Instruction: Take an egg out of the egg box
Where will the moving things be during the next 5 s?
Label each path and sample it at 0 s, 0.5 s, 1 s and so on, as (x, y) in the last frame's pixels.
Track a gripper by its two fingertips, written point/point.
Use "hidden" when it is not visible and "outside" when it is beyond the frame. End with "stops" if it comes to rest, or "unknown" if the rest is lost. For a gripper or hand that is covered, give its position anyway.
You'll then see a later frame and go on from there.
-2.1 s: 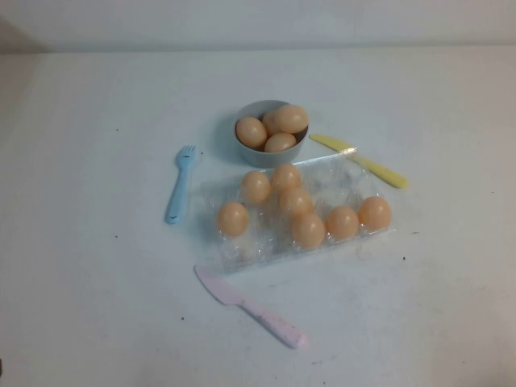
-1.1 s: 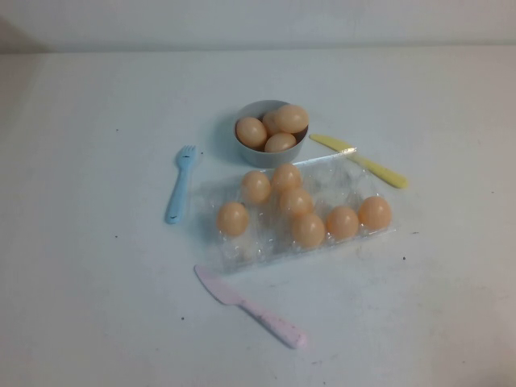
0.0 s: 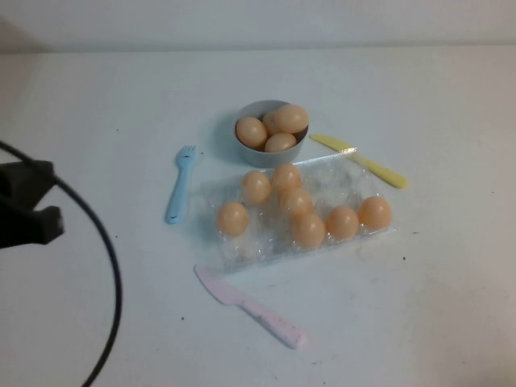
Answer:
robot's left gripper: (49, 174)/(49, 174) (173, 167)/(173, 167) (195, 199)/(205, 209) (216, 201)/(239, 235) (228, 196)/(248, 231) (218, 195)/(237, 230) (222, 199)/(234, 221) (220, 193)/(231, 215) (217, 180)/(233, 205) (223, 192)/(244, 226) (228, 204)/(240, 225)

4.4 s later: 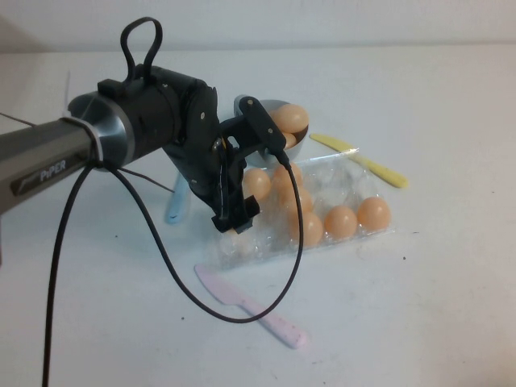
brown egg: (231, 218) hidden (235, 208) hidden hidden hidden (248, 131) stops
robot's left gripper: (221, 189)/(242, 223) (227, 202)/(241, 227) (228, 194)/(239, 214) (229, 139)/(246, 158) (259, 95)/(278, 108) (239, 110)/(267, 128) (231, 72)/(261, 96) (164, 87)/(165, 87) (59, 207)/(59, 207) (52, 302)/(52, 302) (46, 341)/(46, 341)

